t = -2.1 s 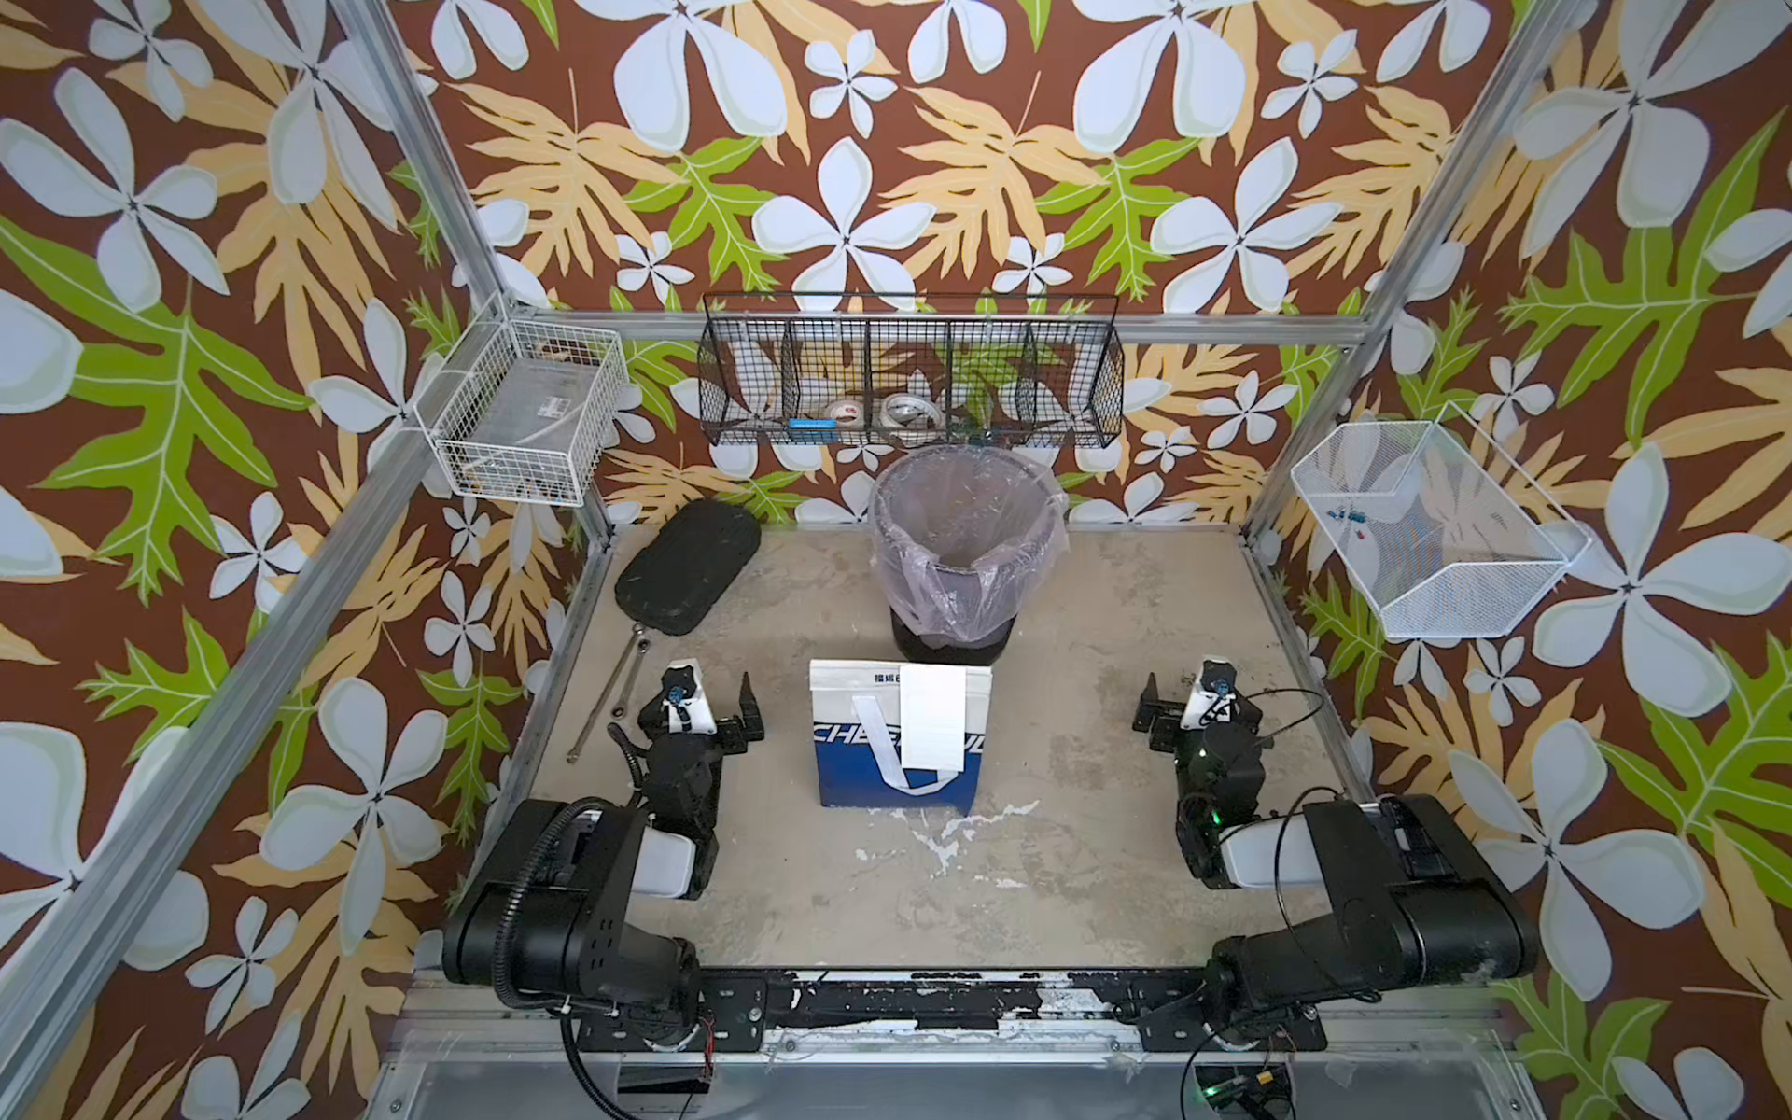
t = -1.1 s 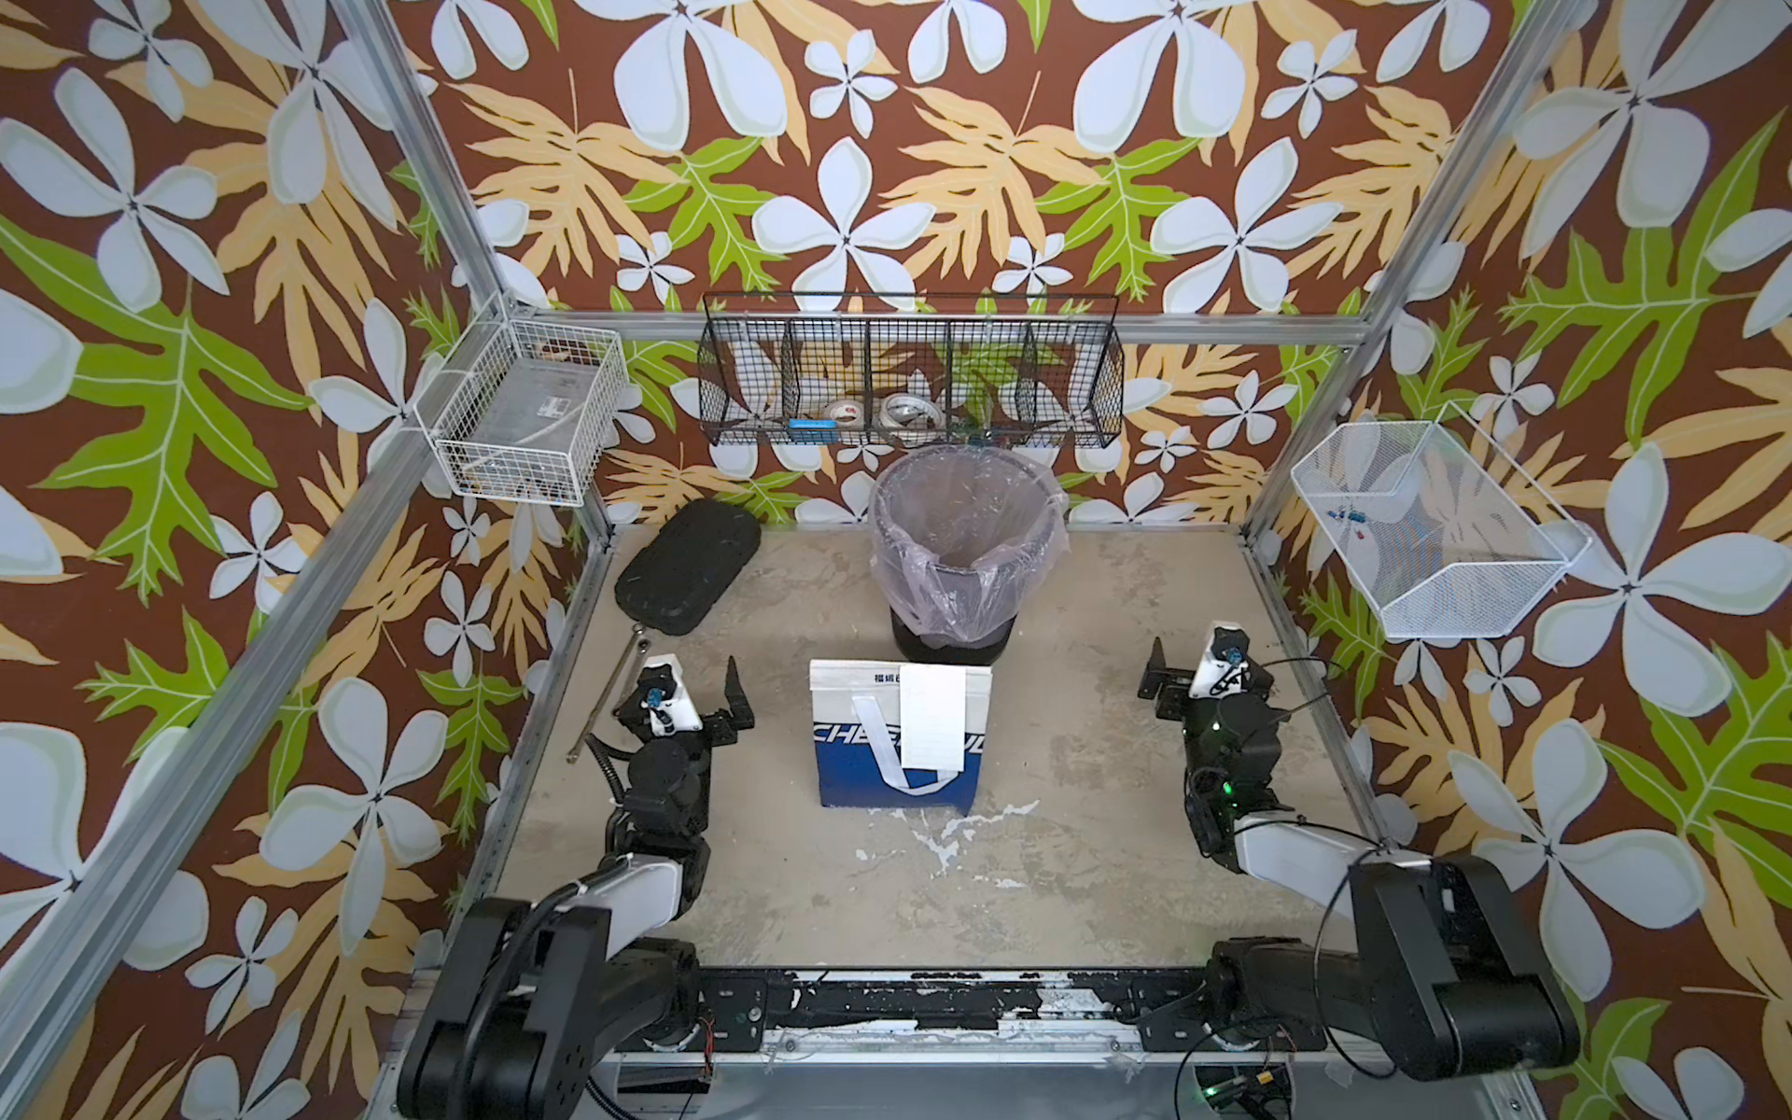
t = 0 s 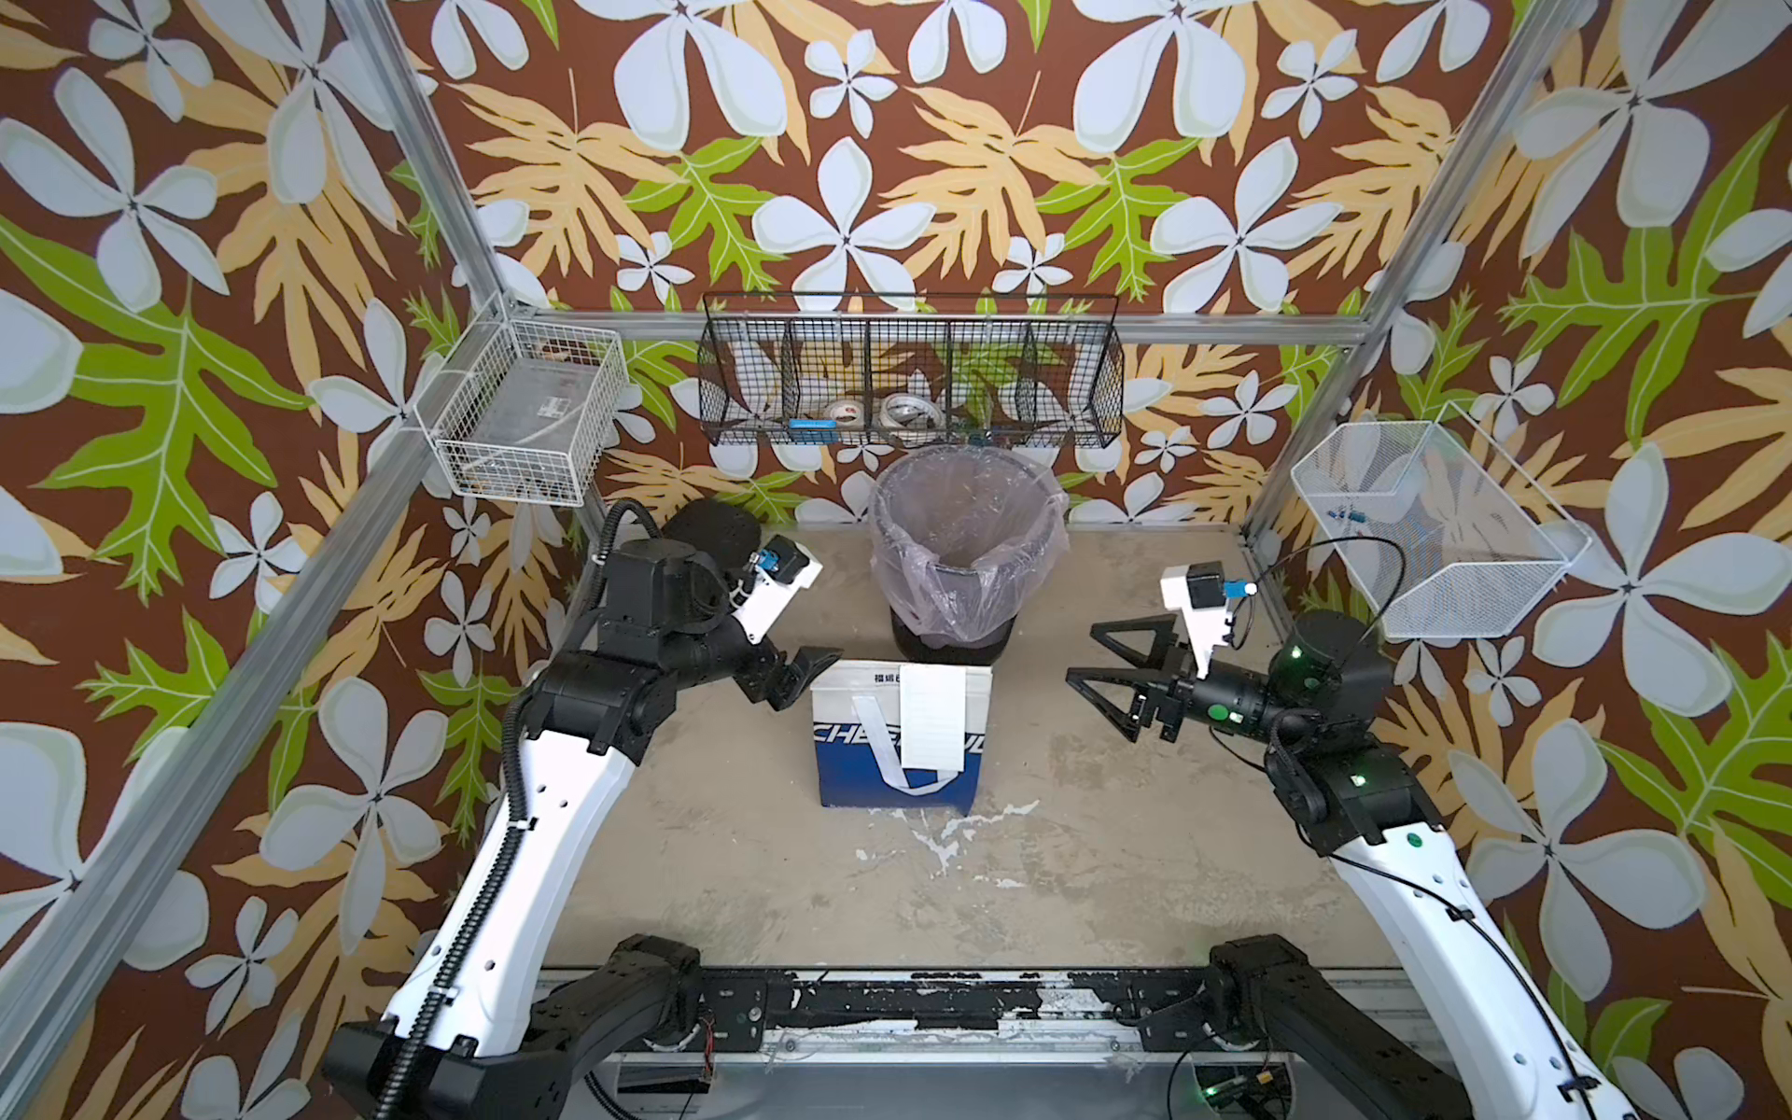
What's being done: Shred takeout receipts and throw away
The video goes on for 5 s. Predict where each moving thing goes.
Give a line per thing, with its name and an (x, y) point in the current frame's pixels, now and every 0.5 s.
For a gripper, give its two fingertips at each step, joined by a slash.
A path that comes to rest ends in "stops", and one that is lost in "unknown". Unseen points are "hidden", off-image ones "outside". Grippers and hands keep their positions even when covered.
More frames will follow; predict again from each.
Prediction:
white paper receipt: (932, 717) (934, 712) (941, 689) (941, 691) (942, 694) (943, 697) (942, 689) (946, 669) (983, 652) (974, 624) (952, 638)
robot's left gripper: (793, 597)/(840, 652) (857, 633)/(883, 679) (878, 667)/(880, 671) (880, 670)/(881, 673) (881, 672)/(882, 675) (882, 672)/(883, 676) (880, 672)/(881, 675) (874, 665)/(875, 669) (859, 632)/(879, 670) (878, 555)/(898, 610) (925, 609)/(933, 647)
robot's right gripper: (1069, 673)/(1091, 631) (993, 753)/(1008, 708) (972, 749)/(991, 712) (953, 729)/(976, 696) (952, 724)/(963, 695) (942, 699)/(945, 694) (939, 678)/(940, 678) (947, 669)/(947, 668) (985, 652)/(986, 650) (976, 630)/(976, 628) (955, 646)/(955, 644)

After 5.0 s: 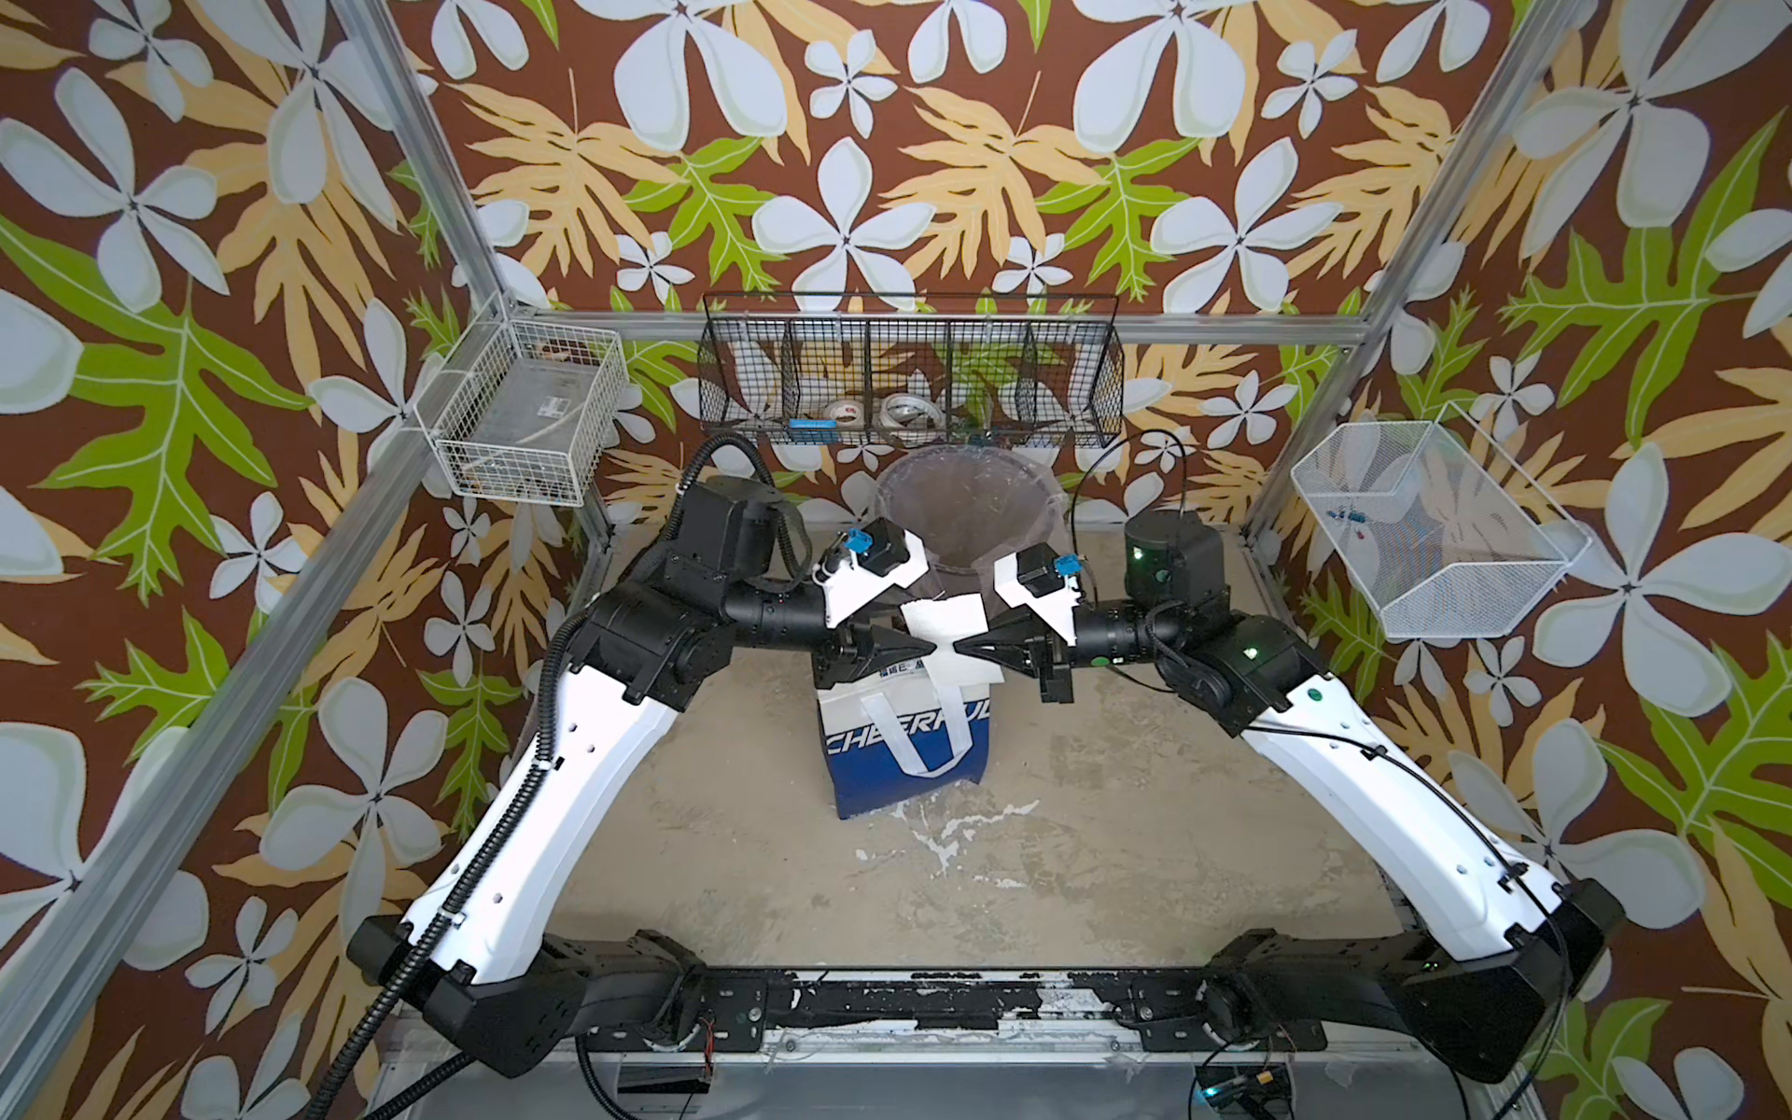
white paper receipt: (952, 638) (949, 642) (947, 647) (950, 645) (944, 644) (945, 651) (946, 629) (947, 618) (950, 624) (938, 624) (937, 594)
robot's left gripper: (925, 609)/(933, 647) (940, 628)/(941, 631) (935, 621)/(935, 624) (927, 601)/(940, 652) (954, 600)/(964, 650) (963, 629)/(964, 632) (954, 606)/(955, 609) (959, 603)/(966, 623) (957, 605)/(958, 607) (953, 591)/(954, 593) (928, 561)/(930, 563)

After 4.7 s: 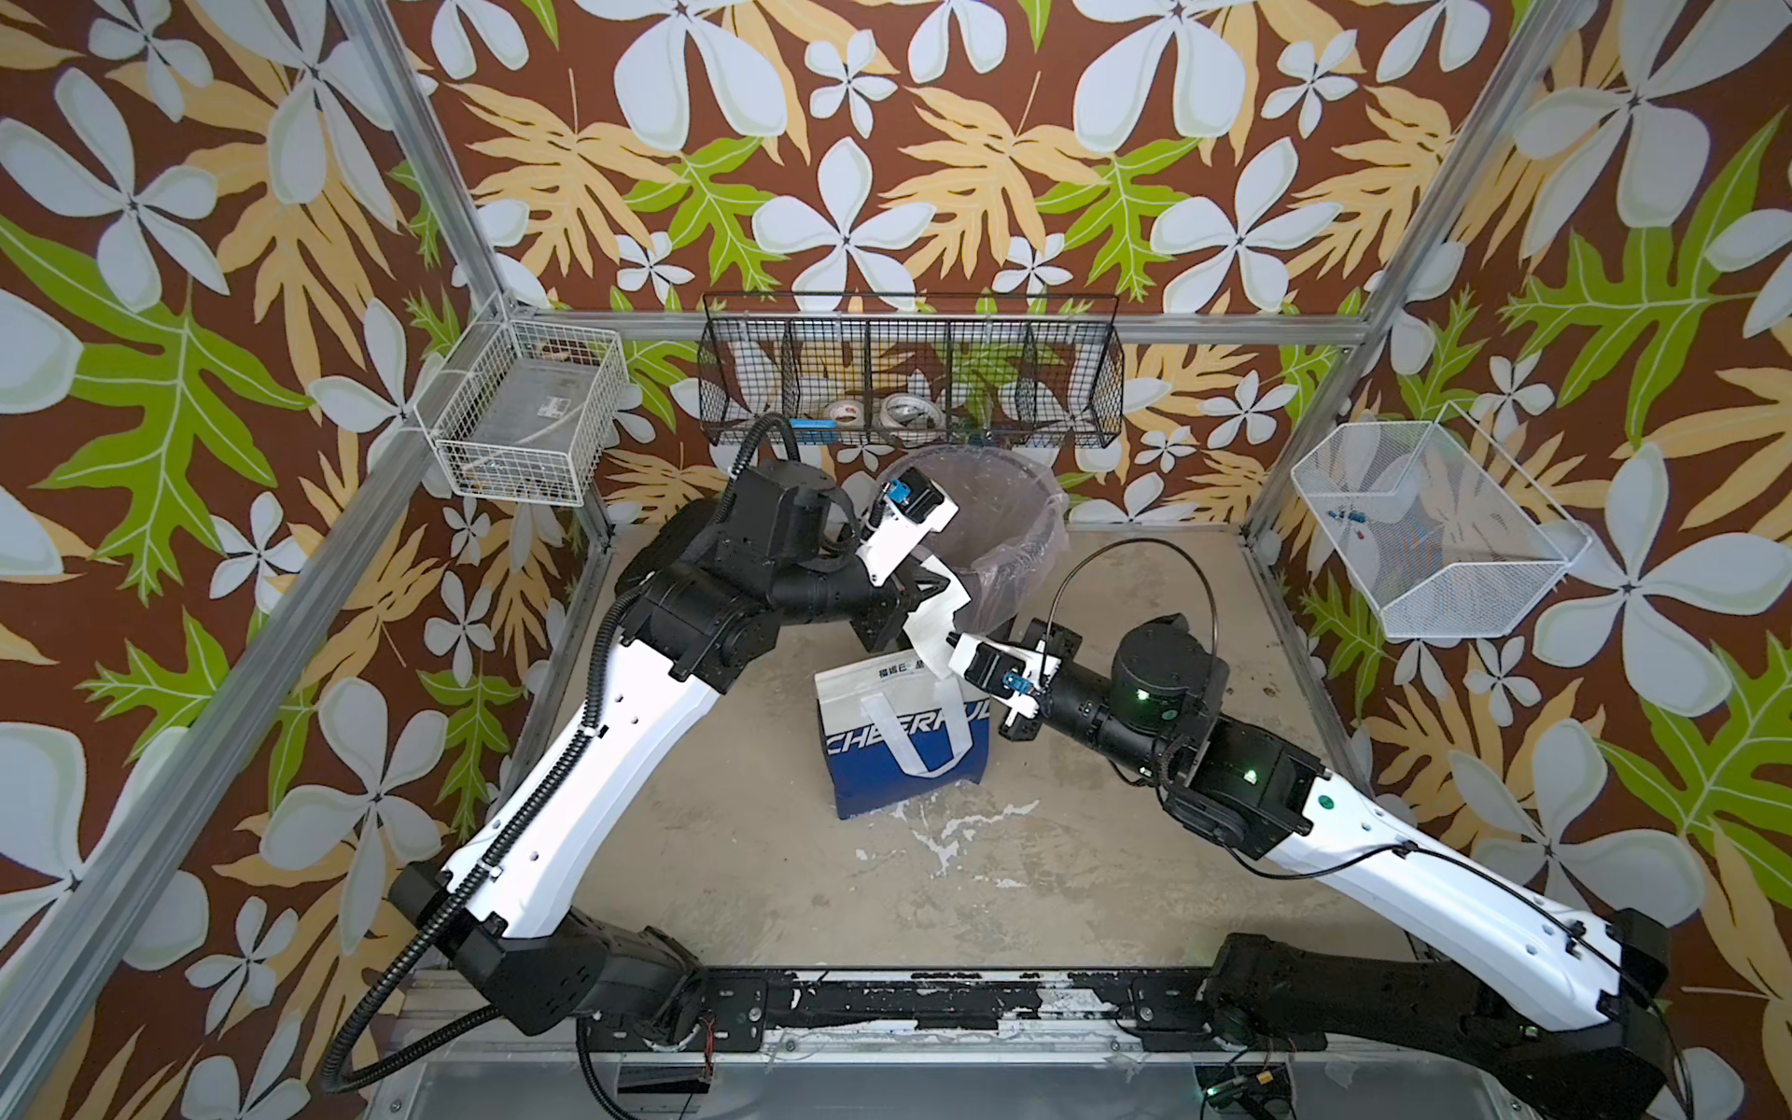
white paper receipt: (935, 619) (938, 577) (924, 566) (946, 610) (951, 612) (956, 614) (960, 616) (958, 619) (958, 620) (960, 728) (1006, 768)
robot's left gripper: (945, 582)/(946, 584) (919, 542)/(921, 544) (929, 539)/(930, 541) (952, 581)/(954, 583) (962, 605)/(963, 607) (970, 596)/(971, 598) (979, 595)/(979, 597) (977, 596)/(978, 599) (977, 605)/(978, 607) (975, 598)/(977, 604) (963, 610)/(975, 637)
robot's right gripper: (949, 639)/(950, 637) (991, 642)/(992, 640) (984, 630)/(985, 627) (970, 593)/(971, 590) (966, 585)/(966, 582) (976, 595)/(977, 592) stops

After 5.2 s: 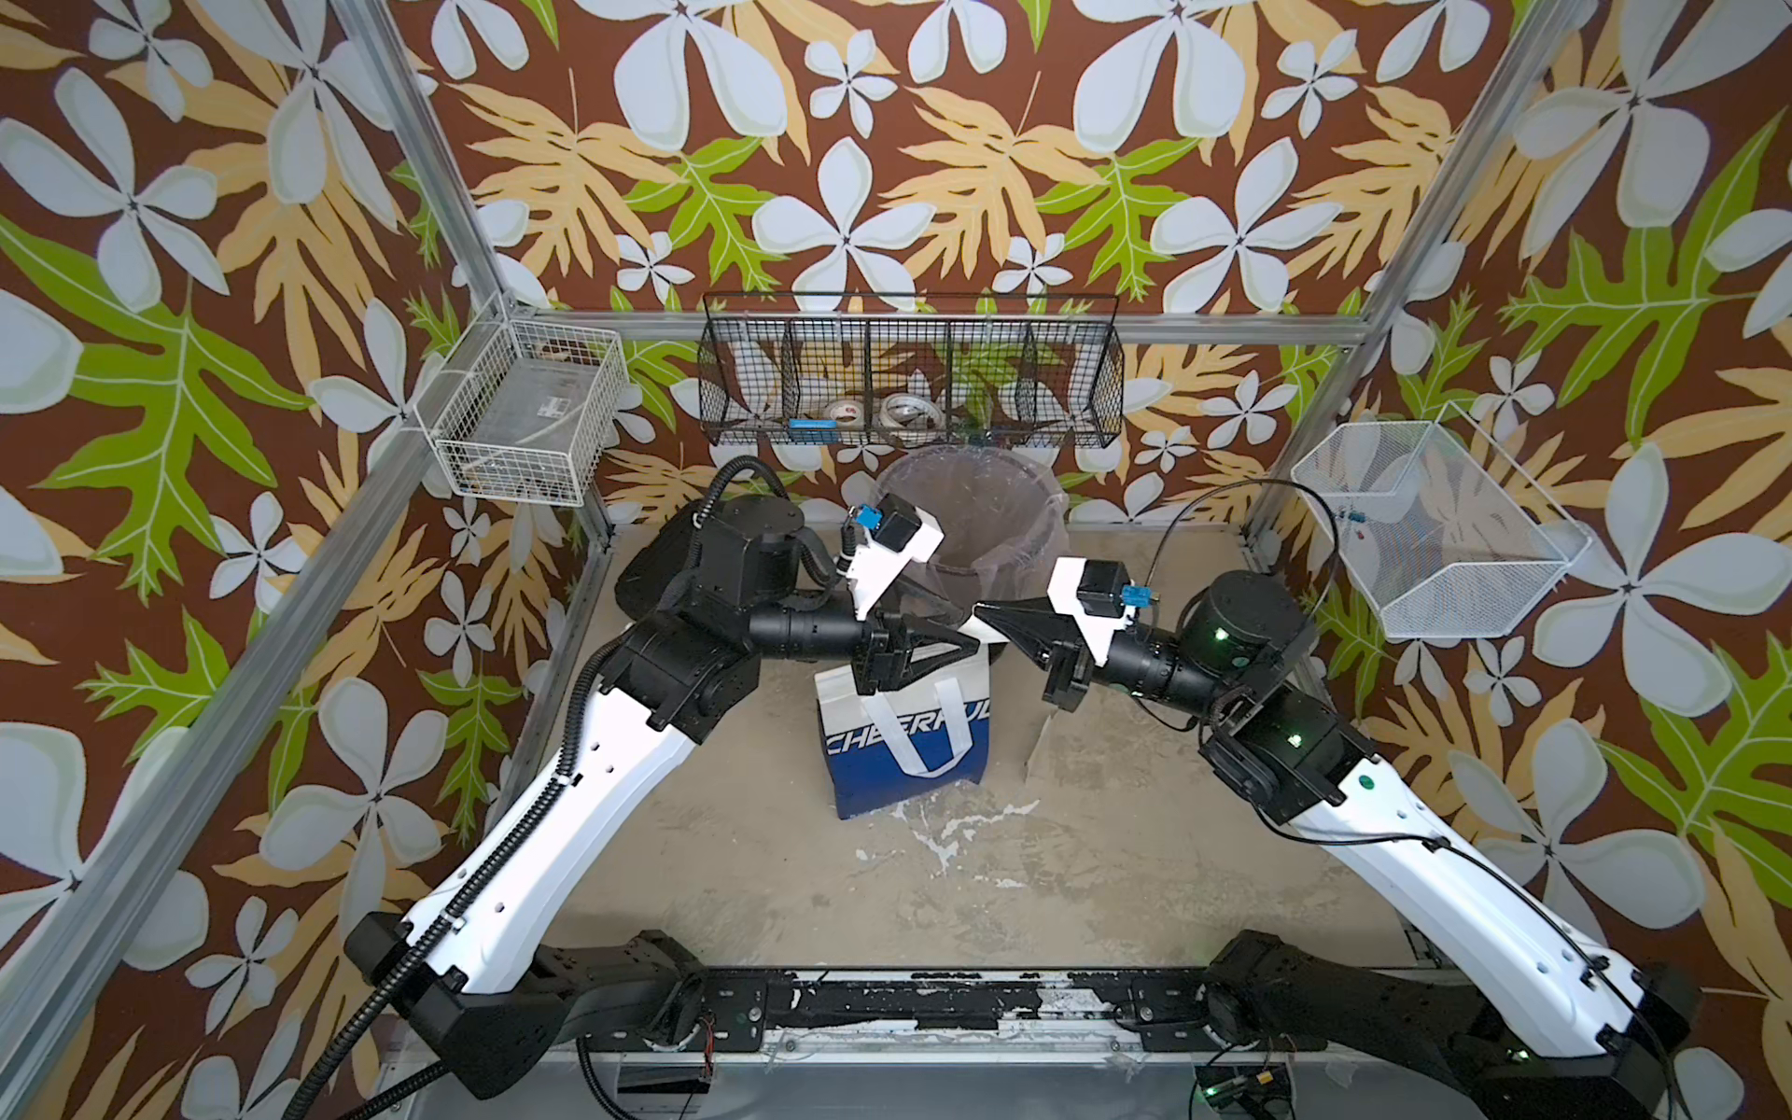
white paper receipt: (1036, 748) (1022, 745) (1022, 745) (1022, 745) (1022, 745) (1021, 746) (1018, 748) (1018, 744) (1024, 726) (1056, 666) (999, 592)
small torn white receipt piece: (983, 630) (977, 630) (980, 630) (992, 584) (986, 498) hidden (939, 571) (948, 564) (968, 542) stops
robot's left gripper: (963, 614)/(977, 645) (977, 630)/(978, 633) (984, 618)/(985, 620) (989, 575)/(990, 577) (954, 493)/(956, 494) (916, 482)/(969, 514) (878, 517)/(941, 563) (909, 479)/(970, 519) (922, 455)/(983, 492) (920, 466)/(978, 504) (926, 455)/(985, 491)
robot's right gripper: (976, 609)/(977, 606) (968, 615)/(968, 613) (975, 621)/(976, 618) (974, 614)/(997, 571) (1049, 567)/(1094, 532) (1050, 644)/(1103, 624) (1015, 724)/(1072, 707) (1014, 732)/(1068, 716) (1023, 713)/(1041, 708) (1059, 663)/(1061, 662) (1010, 556)/(1011, 556)

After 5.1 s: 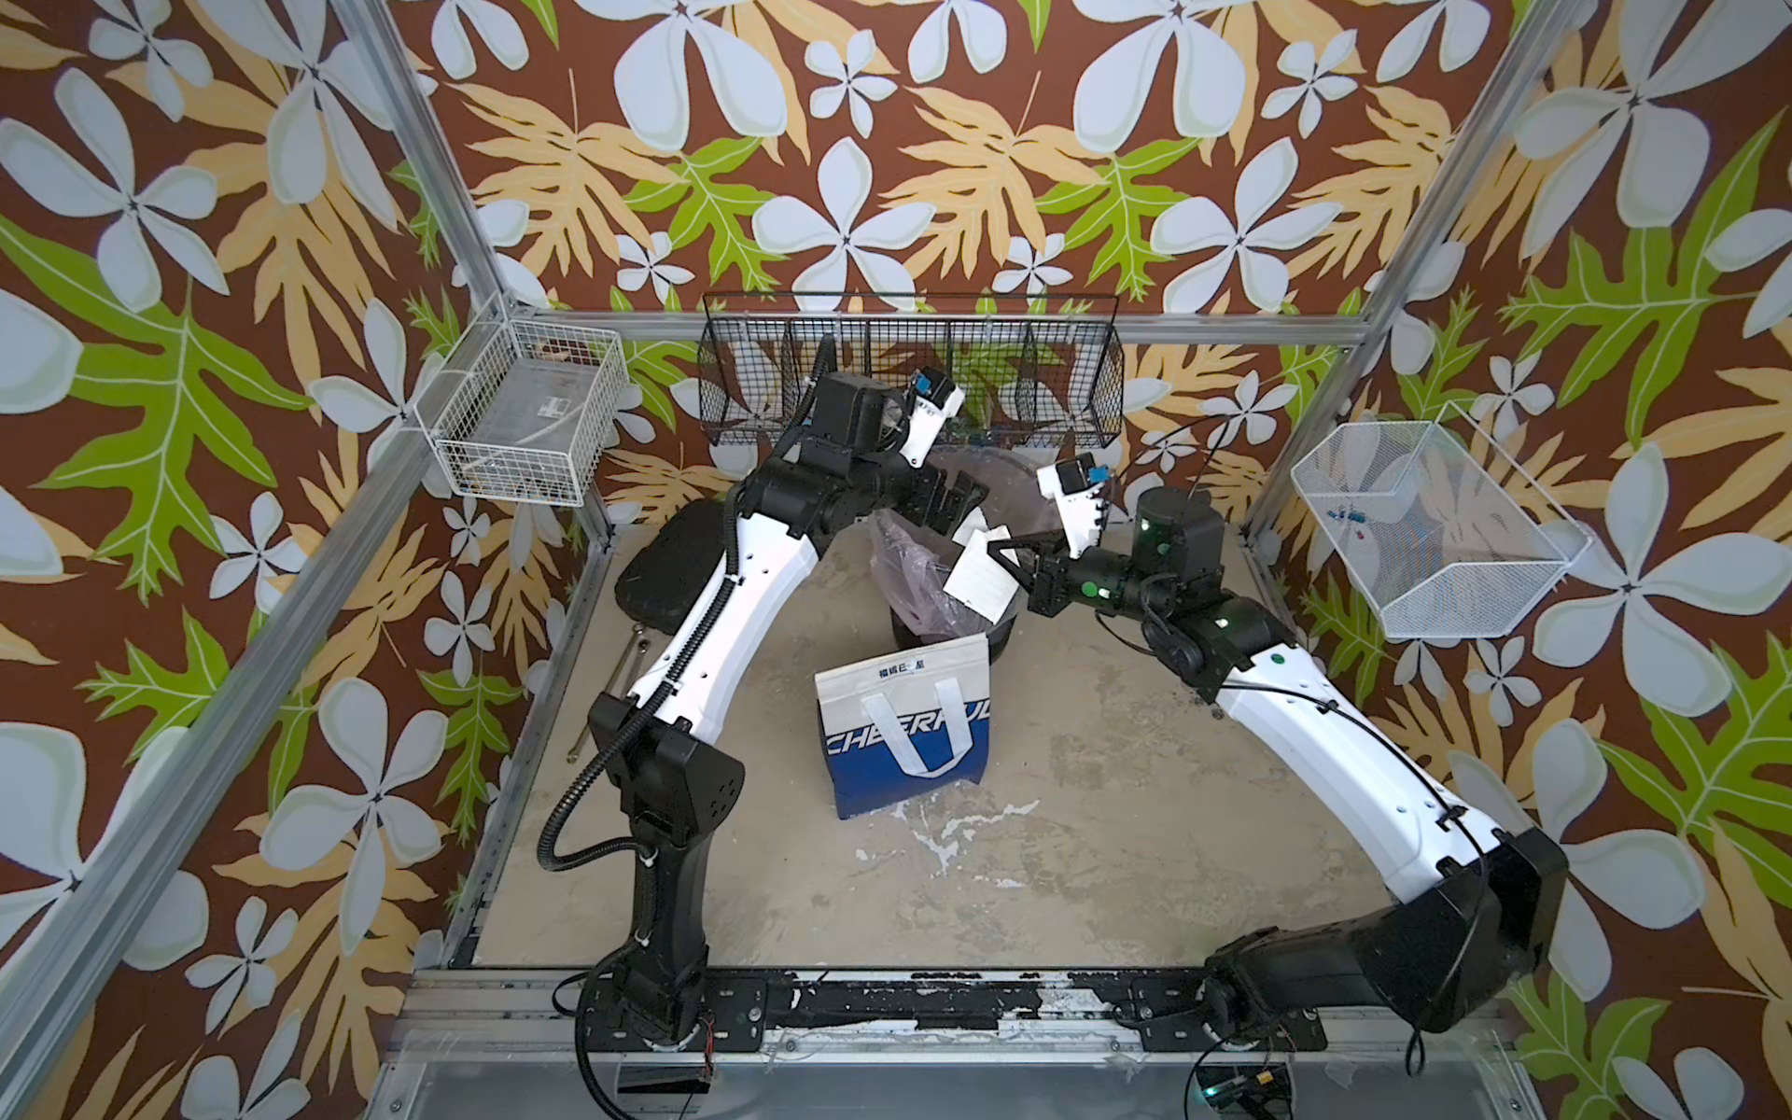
white paper receipt: (983, 577) (984, 544) (994, 520) (985, 517) (979, 514) (979, 519) stops
robot's left gripper: (928, 456)/(986, 492) (932, 467)/(989, 500) (941, 480)/(984, 511) (985, 503)/(992, 513) (985, 502)/(987, 504) (948, 492)/(950, 494) (942, 478)/(944, 480) (931, 471)/(949, 491) (958, 508)/(985, 575) (986, 509)/(997, 558) (991, 528)/(992, 532)
robot's right gripper: (991, 546)/(992, 546) (985, 514)/(987, 514) (1011, 487)/(1012, 487) (990, 486)/(990, 485) (973, 486)/(974, 485) (964, 490)/(965, 489) (982, 509)/(983, 508) (1015, 525)/(1016, 524) (1011, 512)/(1011, 511) (996, 517)/(995, 516) (994, 514)/(994, 513)

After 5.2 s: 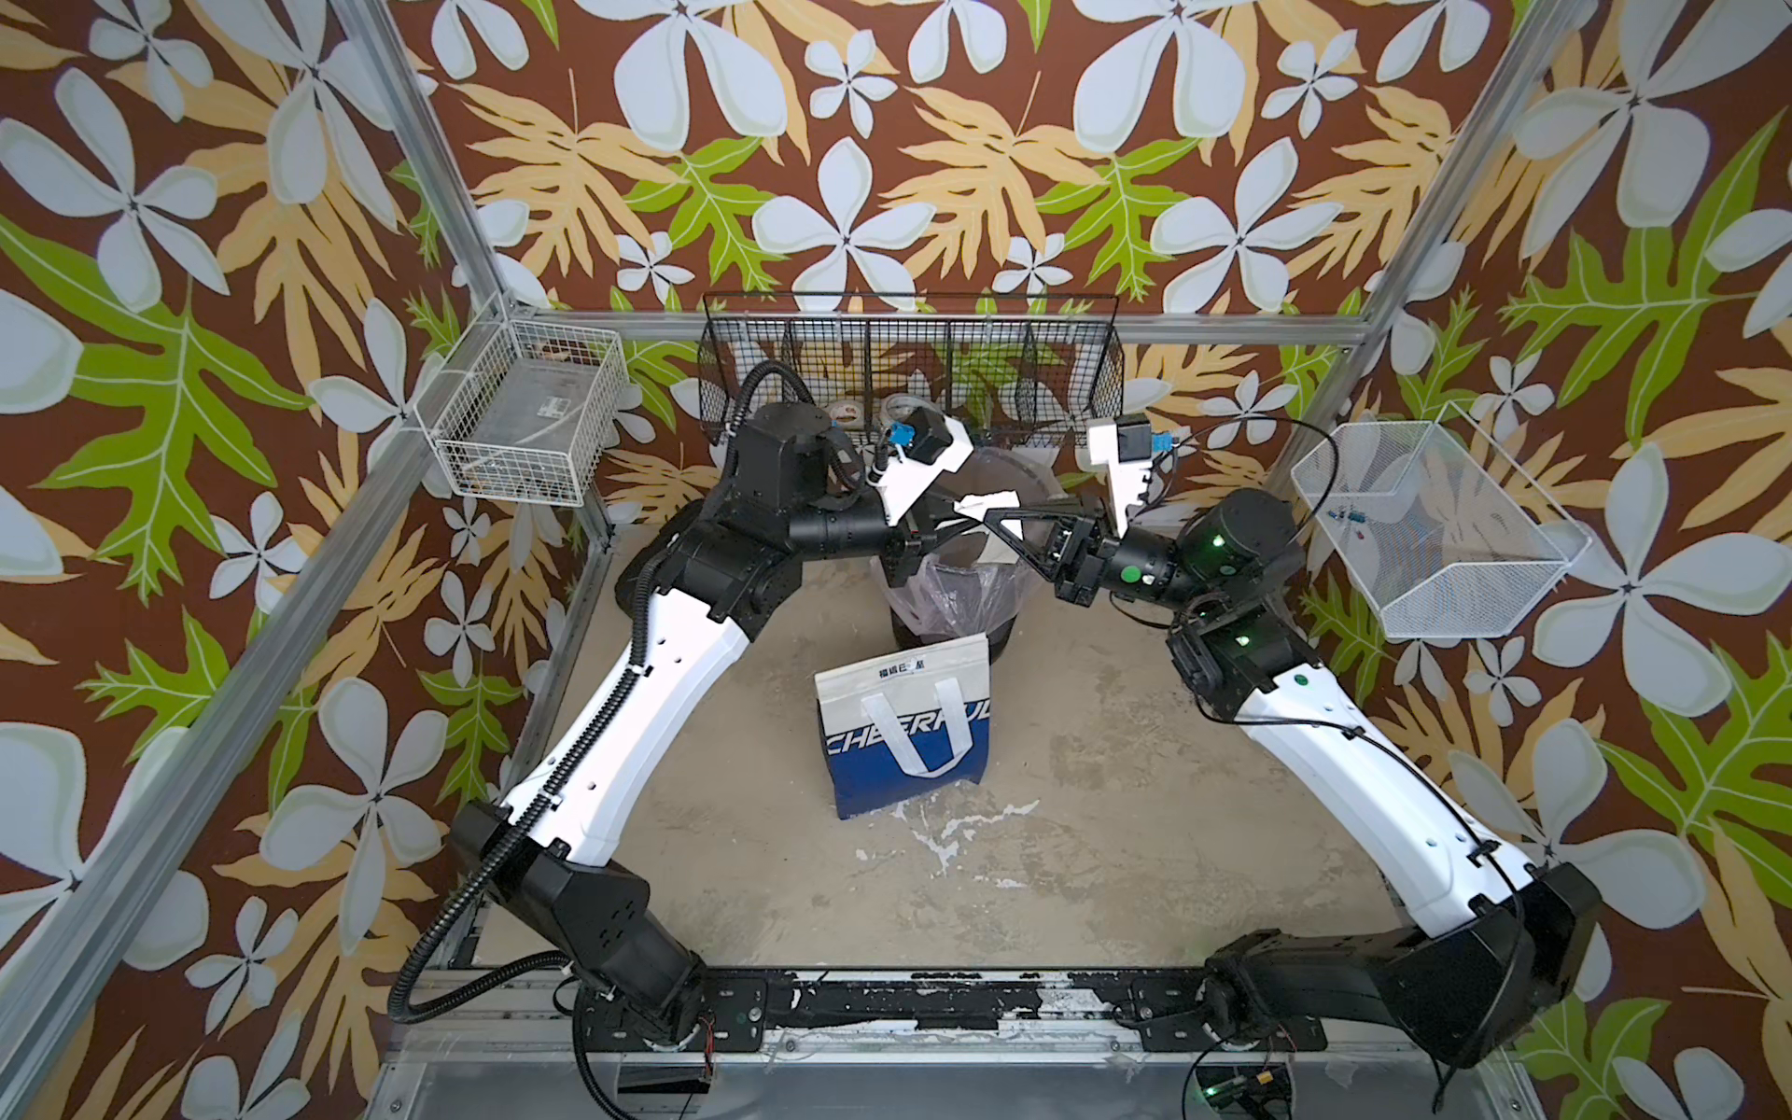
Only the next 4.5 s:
white paper receipt: (991, 524) (988, 517) (981, 501) (957, 485) (954, 500) (951, 514) (946, 526) (937, 550) (951, 545) (988, 484)
robot's left gripper: (987, 512)/(988, 515) (939, 464)/(941, 466) (956, 468)/(958, 471) (950, 489)/(951, 491) (958, 517)/(960, 520) (946, 496)/(966, 539) (952, 500)/(962, 521) (951, 511)/(952, 513) (930, 496)/(932, 497) (952, 461)/(967, 471)
robot's right gripper: (986, 516)/(986, 516) (991, 523)/(991, 522) (965, 506)/(990, 493) (965, 510)/(1004, 475) (968, 514)/(972, 491) (974, 515)/(975, 513) (963, 528)/(964, 526) (949, 554)/(949, 552) (978, 554)/(980, 552) (1009, 453)/(1011, 452)

